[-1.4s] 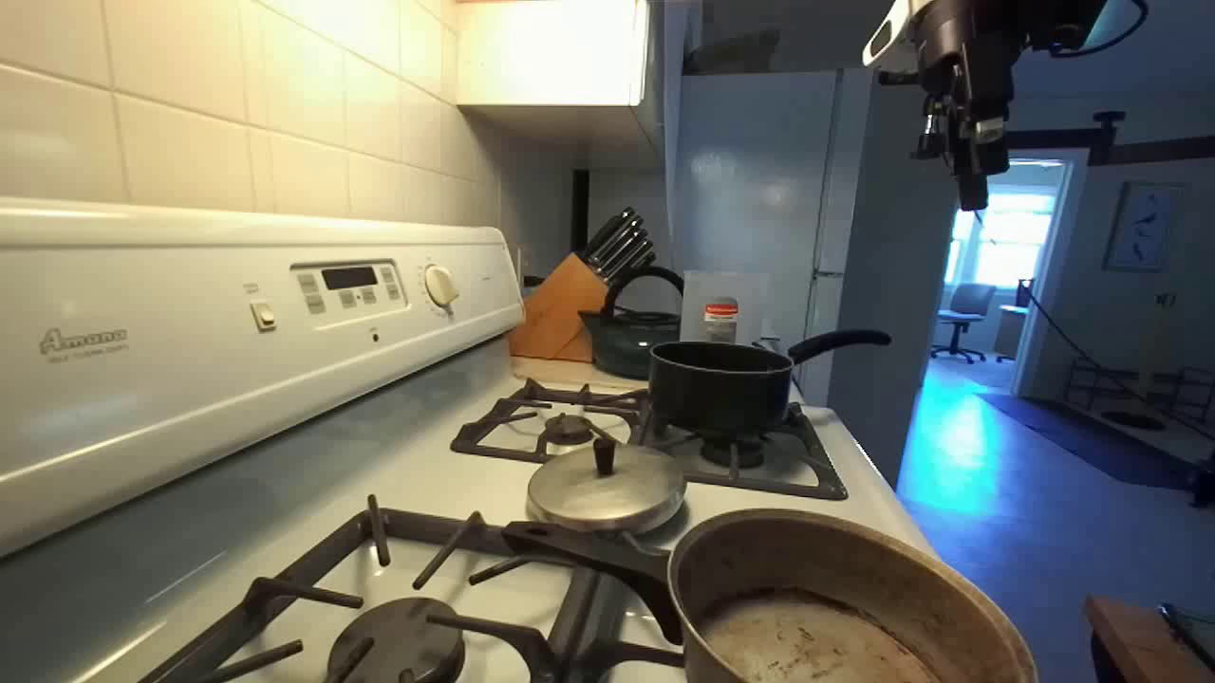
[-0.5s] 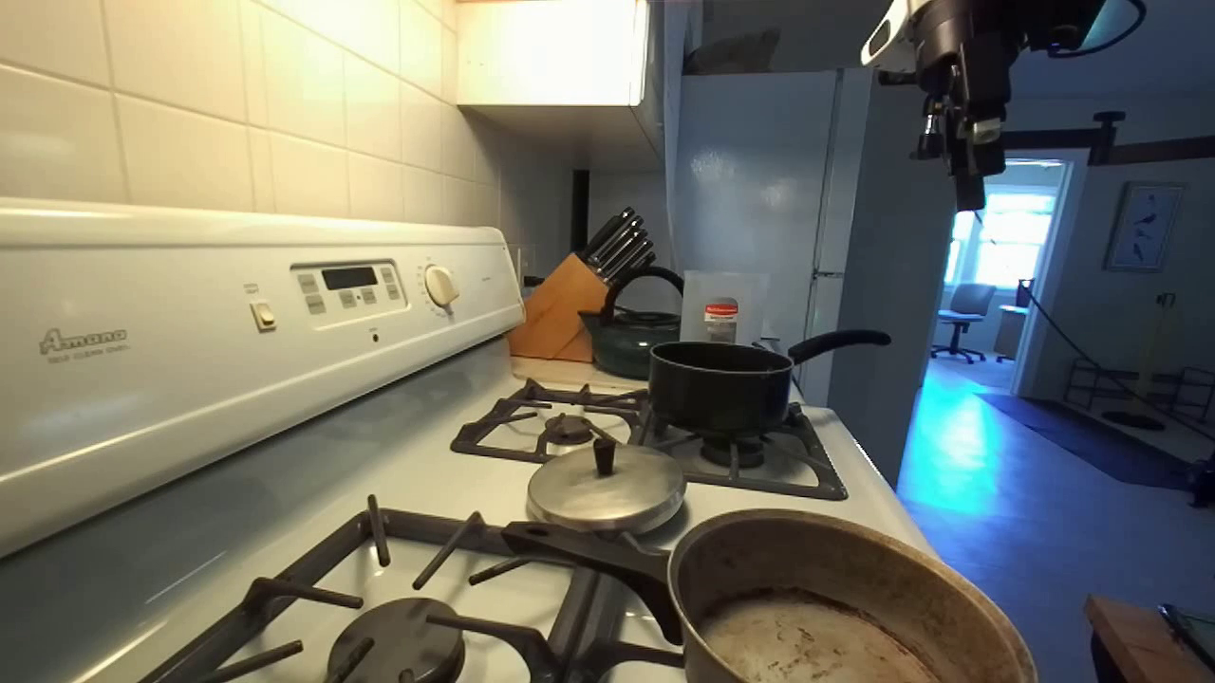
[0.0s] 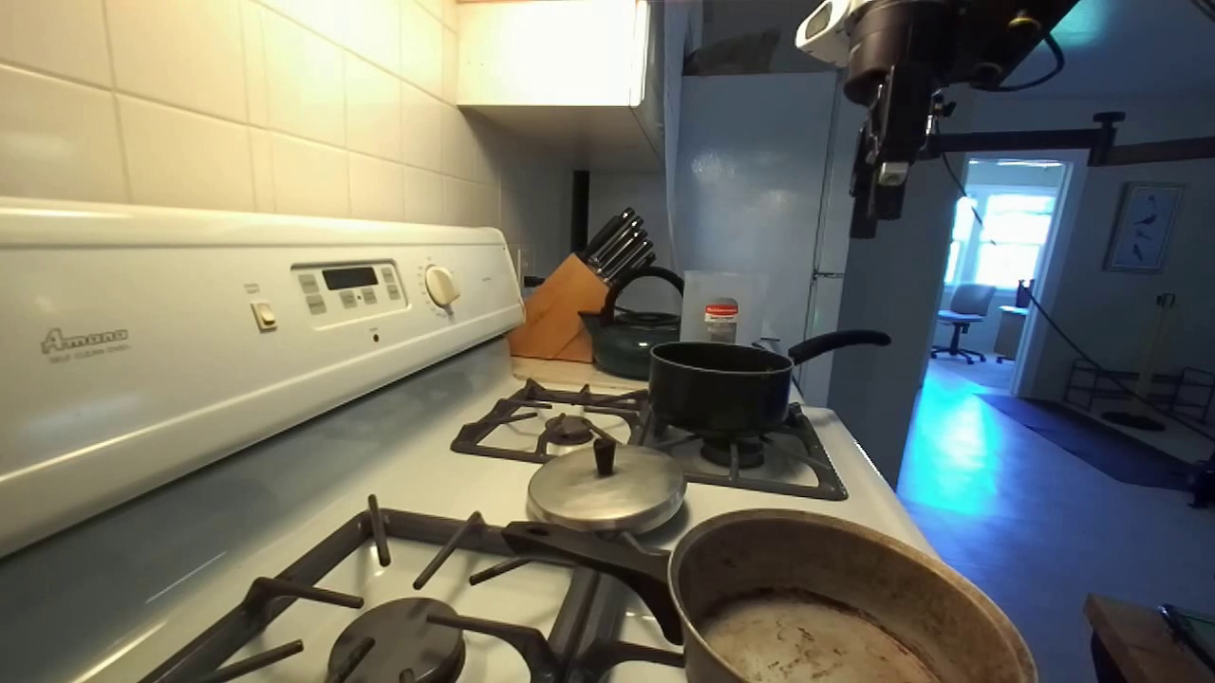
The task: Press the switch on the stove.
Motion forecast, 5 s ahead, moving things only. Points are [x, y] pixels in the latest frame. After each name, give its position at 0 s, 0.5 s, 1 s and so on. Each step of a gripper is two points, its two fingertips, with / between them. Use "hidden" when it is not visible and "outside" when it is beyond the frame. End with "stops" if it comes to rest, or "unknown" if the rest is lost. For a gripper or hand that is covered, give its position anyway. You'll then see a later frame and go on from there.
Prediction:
gripper: [865, 239]/[884, 222] [778, 258]/[793, 256] [707, 256]/[717, 261] [610, 249]/[603, 260] [509, 234]/[472, 235] [464, 248]/[404, 245] [463, 248]/[403, 245] [410, 277]/[366, 283] [337, 293]/[326, 294] [299, 316]/[298, 316] [268, 318]/[267, 318]

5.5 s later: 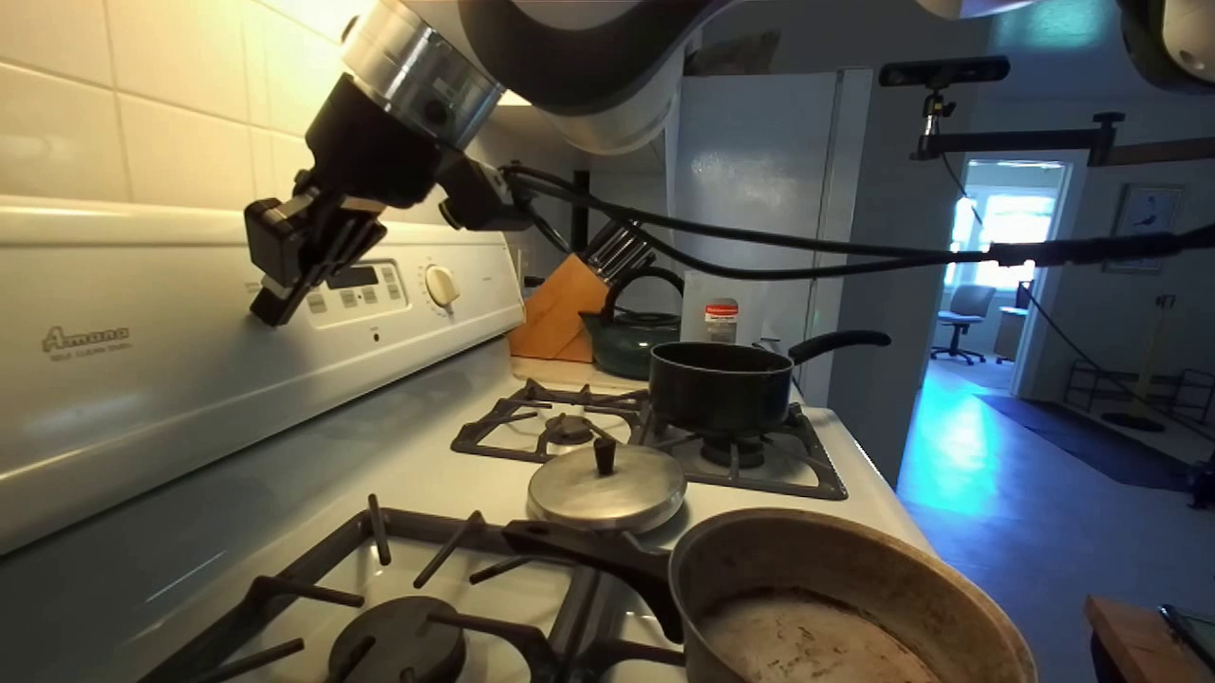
gripper: [269, 319]/[268, 319] [286, 331]/[285, 331] [299, 373]/[298, 373] [283, 321]/[282, 321] [295, 310]/[294, 310] [288, 312]/[287, 312] [287, 326]/[286, 327] [280, 325]/[279, 325] [279, 326]/[278, 326] [278, 328]/[277, 328] [286, 338]/[286, 339]

